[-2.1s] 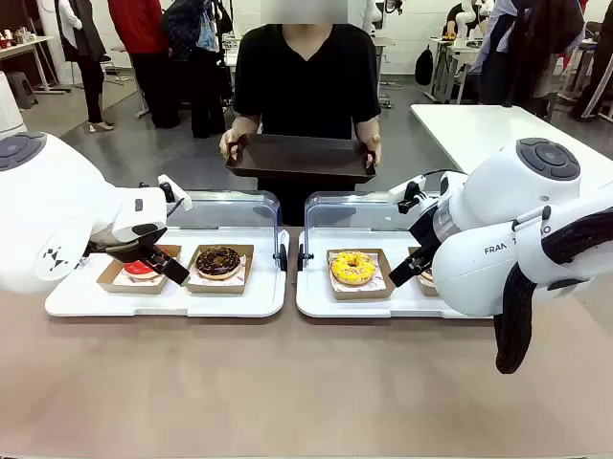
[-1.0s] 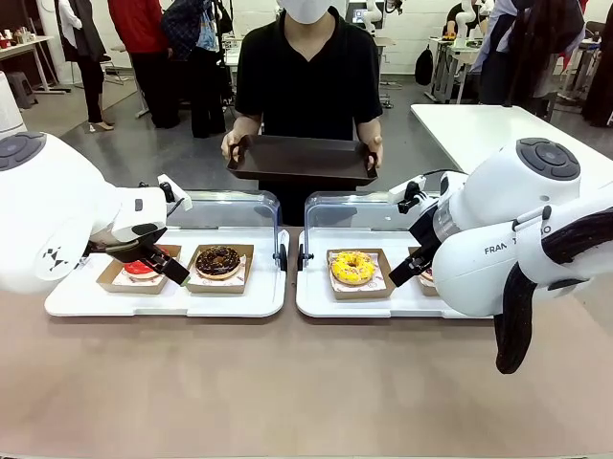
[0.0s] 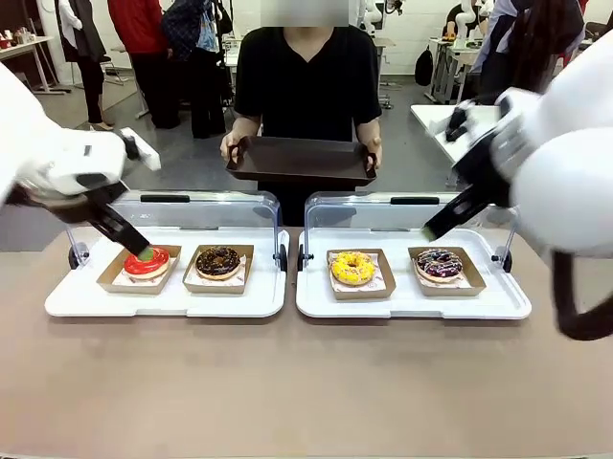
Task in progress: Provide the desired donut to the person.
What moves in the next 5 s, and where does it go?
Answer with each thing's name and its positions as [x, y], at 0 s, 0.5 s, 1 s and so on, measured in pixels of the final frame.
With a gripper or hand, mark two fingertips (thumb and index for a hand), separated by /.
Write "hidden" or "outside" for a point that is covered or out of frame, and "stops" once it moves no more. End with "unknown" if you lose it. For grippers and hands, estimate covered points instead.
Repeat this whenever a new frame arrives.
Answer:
hand on the left: [235, 148]/[227, 160] [234, 148]/[227, 159] [234, 147]/[226, 159] [233, 146]/[225, 158] [233, 146]/[226, 158] [235, 146]/[228, 158] [239, 146]/[232, 158] [232, 143]/[229, 157] [221, 140]/[225, 156] [206, 139]/[214, 157] [175, 144]/[177, 167]
hand on the right: [371, 155]/[377, 168] [370, 154]/[377, 167] [370, 153]/[377, 167] [369, 152]/[376, 165] [370, 151]/[377, 164] [371, 149]/[377, 163] [374, 146]/[380, 159] [374, 144]/[380, 157] [373, 143]/[379, 155] [372, 141]/[378, 154] [369, 140]/[375, 152]
robot's left gripper: [149, 260]/[118, 235] [99, 210]/[63, 184] [97, 205]/[61, 180] [89, 202]/[60, 177] [35, 176]/[29, 156] outside outside outside stops
robot's right gripper: [457, 216]/[422, 239] [516, 203]/[476, 228] [513, 206]/[474, 231] [515, 205]/[486, 231] [559, 178]/[569, 193] [607, 178]/outside outside outside stops

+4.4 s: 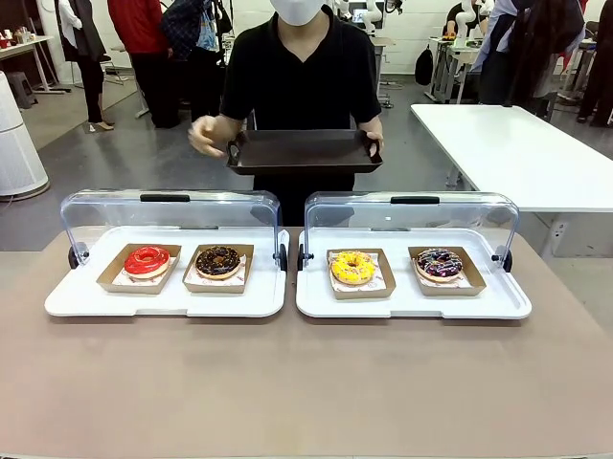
hand on the left: [213, 138]/[221, 155] [182, 143]/[184, 165] [151, 148]/[147, 175] [120, 153]/[110, 186] [120, 153]/[110, 185] [120, 153]/[110, 185] [129, 154]/[120, 185] [135, 155]/[126, 186] stops
robot's left gripper: outside outside outside outside outside outside [21, 298]/[56, 265] [54, 303]/[81, 271] [54, 303]/[81, 271] [57, 303]/[84, 272] [87, 300]/[112, 269]

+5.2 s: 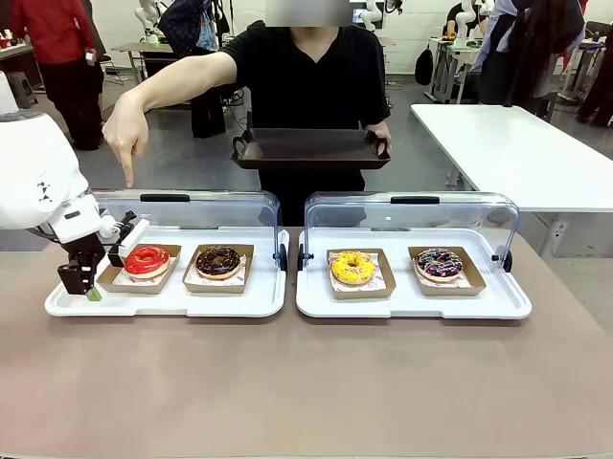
red donut in paper box: [141, 267] [141, 267] [141, 267] [142, 266] [144, 266] [142, 268] [125, 246] [117, 200] [114, 179] stops
dark serving tray with handles: [310, 149] [310, 149] [310, 148] [310, 148] [310, 148] [310, 149] [311, 152] [309, 152] [302, 157] [293, 166] [286, 171]
hand on the left: [139, 155]/[130, 186] [139, 155]/[131, 187] [140, 156]/[131, 187] [139, 155]/[131, 187] [139, 154]/[130, 186] [139, 146]/[129, 177] [213, 146]/[213, 164] [231, 145]/[227, 158] [223, 148]/[215, 160] [206, 153]/[197, 166] [195, 156]/[186, 169]
hand on the right: [380, 141]/[385, 152] [380, 141]/[385, 152] [380, 141]/[385, 152] [380, 140]/[385, 152] [380, 140]/[385, 151] [380, 141]/[385, 152] [380, 143]/[386, 154] [380, 143]/[386, 156] [381, 148]/[386, 161] [382, 155]/[385, 170] [383, 159]/[385, 177]
robot's left gripper: [94, 300]/[117, 269] [96, 299]/[118, 269] [97, 302]/[117, 274] [101, 298]/[115, 279] [107, 292]/[110, 288] [106, 291]/[106, 290] [81, 270]/[82, 270] [60, 214]/[61, 213] [56, 188]/[56, 187] stops

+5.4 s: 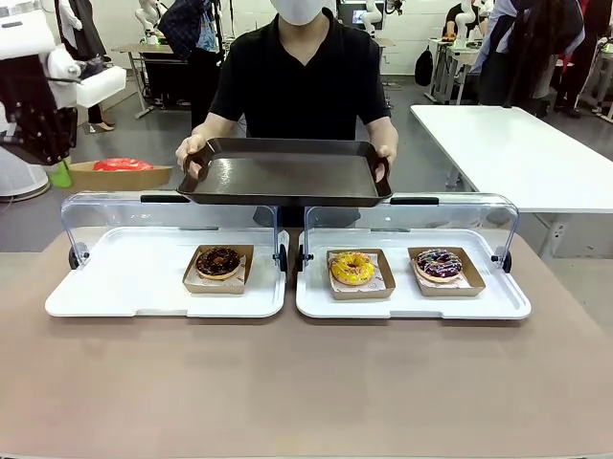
red donut in paper box: [118, 174] [174, 141] [206, 136] [214, 147] [217, 155] [220, 161] [218, 160] [215, 160] [215, 157] [226, 148] [240, 144]
dark serving tray with handles: [284, 172] [284, 172] [283, 173] [281, 174] [277, 175] [275, 175] [274, 172] [272, 171] [272, 168] [280, 158] [290, 153]
hand on the left: [193, 156]/[184, 169] [192, 157]/[183, 169] [192, 159]/[181, 170] [189, 160]/[179, 171] [185, 162]/[176, 172] [182, 162]/[173, 172] [181, 161]/[172, 171] [178, 161]/[169, 171] [178, 154]/[169, 168] [193, 142]/[185, 158] [212, 137]/[206, 152]
hand on the right: [383, 160]/[384, 178] [382, 160]/[383, 178] [382, 161]/[383, 179] [380, 162]/[380, 180] [377, 162]/[376, 180] [374, 161]/[373, 180] [373, 160]/[372, 178] [370, 157]/[369, 176] [369, 154]/[368, 173] [370, 144]/[371, 162] [369, 139]/[373, 154]
robot's left gripper: [62, 186]/[62, 186] [119, 135]/[120, 134] [170, 145]/[170, 145] [183, 160]/[183, 160] [187, 169]/[189, 166] [190, 174]/[196, 166] [187, 174]/[200, 157] [185, 174]/[200, 155] [160, 161]/[181, 141] [57, 191]/[90, 162] [36, 232]/[69, 199]

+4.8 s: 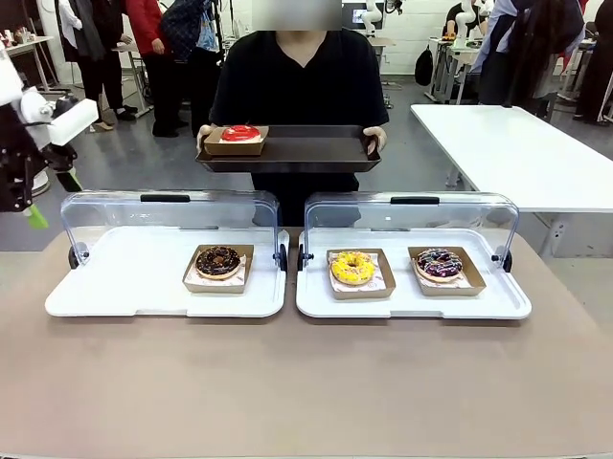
red donut in paper box: [237, 140] [246, 150] [243, 150] [241, 150] [241, 150] [241, 149] [241, 148] [241, 148] [237, 150] [232, 151] [228, 153]
dark serving tray with handles: [288, 149] [293, 158] [289, 156] [287, 155] [287, 156] [286, 156] [286, 155] [286, 154] [282, 156] [278, 158] [274, 160]
hand on the left: [207, 133]/[200, 150] [220, 143]/[214, 155] [219, 143]/[212, 156] [218, 144]/[212, 156] [218, 144]/[213, 156] [218, 143]/[213, 156] [218, 143]/[213, 155] [218, 142]/[213, 154] [214, 143]/[208, 156] [209, 145]/[203, 158] [203, 147]/[197, 160]
hand on the right: [372, 137]/[374, 152] [365, 142]/[370, 158] [363, 140]/[367, 160] [360, 139]/[366, 162] [360, 141]/[366, 163] [365, 142]/[367, 165] [409, 108]/[425, 116] [452, 140]/[470, 152] [456, 152]/[472, 171] [451, 154]/[465, 180] [445, 157]/[459, 188]
robot's left gripper: [41, 227]/[74, 195] [35, 232]/[68, 199] [35, 232]/[68, 199] [17, 205]/[38, 172] outside outside outside stops
robot's right gripper: outside outside outside outside outside outside outside outside outside outside [550, 198]/[571, 224]

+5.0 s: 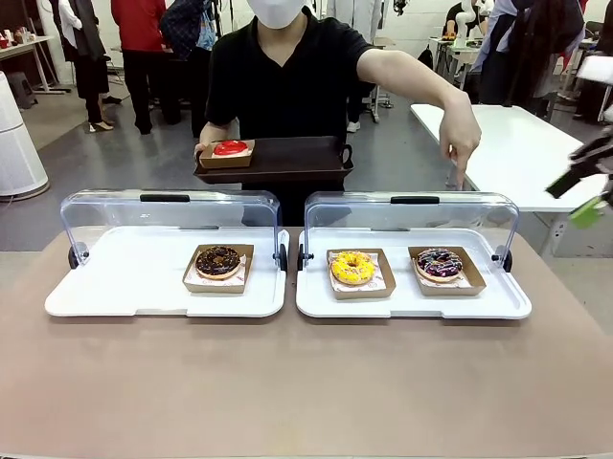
red donut in paper box: [228, 153] [231, 153] [233, 152] [239, 151] [240, 150] stops
dark serving tray with handles: [274, 160] [277, 159] [279, 159] [284, 159] stops
hand on the left: [203, 147]/[197, 160] [206, 146]/[200, 159] [208, 146]/[203, 158] [214, 144]/[208, 157] [216, 144]/[211, 157] stops
robot's right gripper: [550, 198]/[571, 224] [494, 226]/[505, 261] [488, 232]/[497, 267] [488, 230]/[497, 265] [487, 238]/[498, 273] [480, 262]/[490, 293] [471, 258]/[479, 287] [472, 258]/[480, 286] [469, 263]/[479, 293] [468, 271]/[477, 301] [467, 277]/[476, 305]

